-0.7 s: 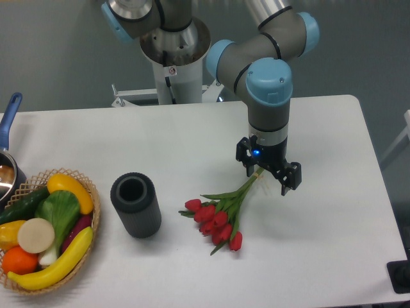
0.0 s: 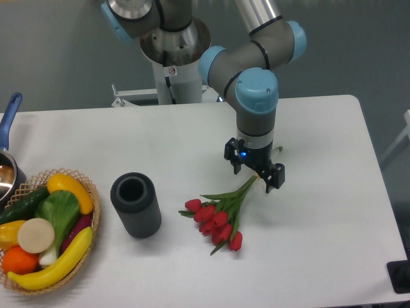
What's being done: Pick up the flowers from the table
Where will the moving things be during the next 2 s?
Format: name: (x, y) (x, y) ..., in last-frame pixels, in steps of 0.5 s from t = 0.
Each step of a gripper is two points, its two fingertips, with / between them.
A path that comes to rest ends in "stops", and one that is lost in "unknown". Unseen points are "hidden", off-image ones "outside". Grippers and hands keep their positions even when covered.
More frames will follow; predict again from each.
bunch of red tulips: (229, 204) (229, 204) (229, 204) (231, 204) (244, 200)
gripper: (267, 189)/(238, 172) (258, 197)/(231, 178) (250, 203)/(225, 184) (237, 198)/(237, 198) (248, 194)/(248, 194)

